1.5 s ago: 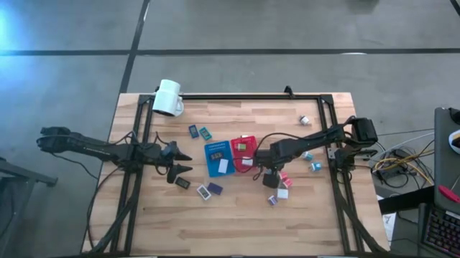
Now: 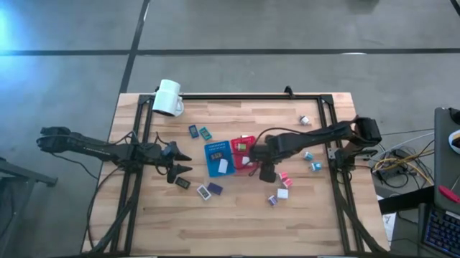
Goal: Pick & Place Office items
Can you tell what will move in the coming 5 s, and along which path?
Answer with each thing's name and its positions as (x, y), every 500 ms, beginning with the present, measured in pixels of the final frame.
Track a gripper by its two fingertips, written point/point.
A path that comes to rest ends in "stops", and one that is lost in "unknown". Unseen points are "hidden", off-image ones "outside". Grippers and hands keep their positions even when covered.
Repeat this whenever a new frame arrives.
robot's left gripper: (191, 160)/(192, 169) (191, 160)/(192, 169) (191, 160)/(192, 169) (191, 160)/(192, 169) (191, 160)/(192, 169) (191, 160)/(192, 169) (191, 160)/(192, 169) (194, 158)/(194, 167) (186, 149)/(187, 160) (179, 169)/(181, 180) (174, 173)/(174, 184)
robot's right gripper: (263, 165)/(265, 159) (246, 154)/(248, 147) (240, 158)/(242, 152) (242, 159)/(244, 153) (244, 164)/(246, 155) (244, 166)/(246, 152) (261, 166)/(264, 152) (262, 181)/(264, 167) stops

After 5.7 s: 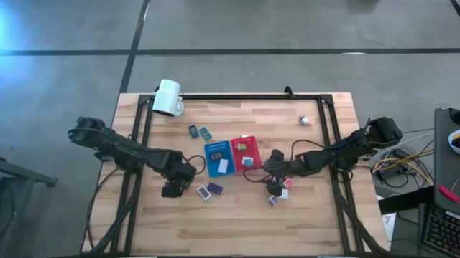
robot's left gripper: (177, 171)/(176, 183) (179, 172)/(177, 183) (182, 173)/(179, 184) (183, 174)/(180, 185) (183, 176)/(180, 187) (183, 178)/(179, 189) (183, 180)/(181, 186) (191, 172)/(190, 179) (206, 152)/(207, 160) (208, 145)/(210, 152) (213, 152)/(214, 158)

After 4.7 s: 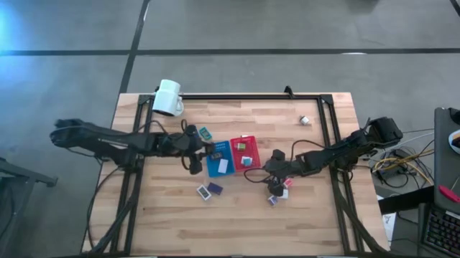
black ink pad: (210, 149) (215, 156) (217, 161) stops
robot's left gripper: (211, 145)/(212, 152) (213, 154)/(214, 161) (214, 154)/(216, 165) (213, 157)/(214, 169) (198, 174)/(199, 186) (187, 177)/(188, 190) stops
robot's right gripper: (262, 181)/(263, 169) (261, 181)/(263, 169) (261, 181)/(263, 169) (261, 181)/(263, 169) (273, 178)/(274, 165) (287, 178)/(289, 165) (290, 181)/(291, 168) (284, 181)/(285, 168) stops

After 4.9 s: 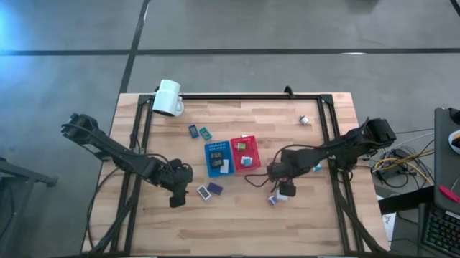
round pink stamp: hidden hidden hidden hidden (263, 160) (253, 156) (250, 150) (250, 150) (247, 155) (238, 158) (238, 158)
robot's left gripper: (187, 180)/(188, 192) (187, 180)/(188, 192) (187, 181)/(188, 192) (186, 180)/(188, 192) (186, 179)/(188, 191) (202, 160)/(205, 172) (204, 149)/(210, 161) stops
robot's right gripper: (282, 183)/(283, 170) (282, 183)/(283, 171) (283, 182)/(283, 176) (274, 176)/(274, 171) (264, 163)/(265, 157) (253, 160)/(254, 155) (250, 154)/(252, 149) (250, 154)/(252, 149) (249, 156)/(250, 151) (236, 163)/(237, 154) (235, 159)/(237, 148)

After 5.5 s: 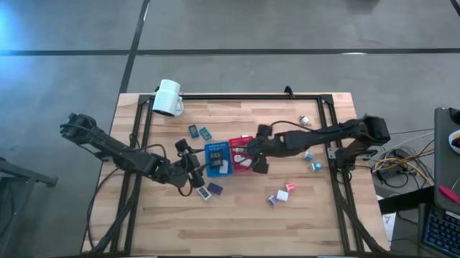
robot's left gripper: (206, 149)/(211, 161) (195, 151)/(199, 164) (181, 156)/(184, 168) (177, 157)/(181, 168) (178, 156)/(182, 167) (178, 152)/(183, 162) (179, 144)/(185, 155) stops
robot's right gripper: (252, 154)/(253, 143) (269, 159)/(271, 148) (272, 167)/(274, 157) (271, 163)/(273, 153) (262, 144)/(264, 134) (263, 124)/(265, 115) (257, 127)/(257, 119) (252, 130)/(252, 122) (250, 132)/(250, 126) (249, 131)/(249, 131) (247, 136)/(247, 136)

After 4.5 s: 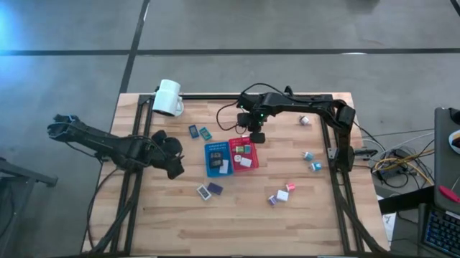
robot's right gripper: (249, 131)/(249, 131) (247, 136)/(247, 136) (249, 143)/(249, 143) (247, 138)/(247, 138) (246, 139)/(246, 139) (243, 139)/(243, 131) (244, 141)/(244, 131) (245, 144)/(244, 136) (244, 142)/(244, 138) (243, 129)/(243, 125) (246, 142)/(245, 137)

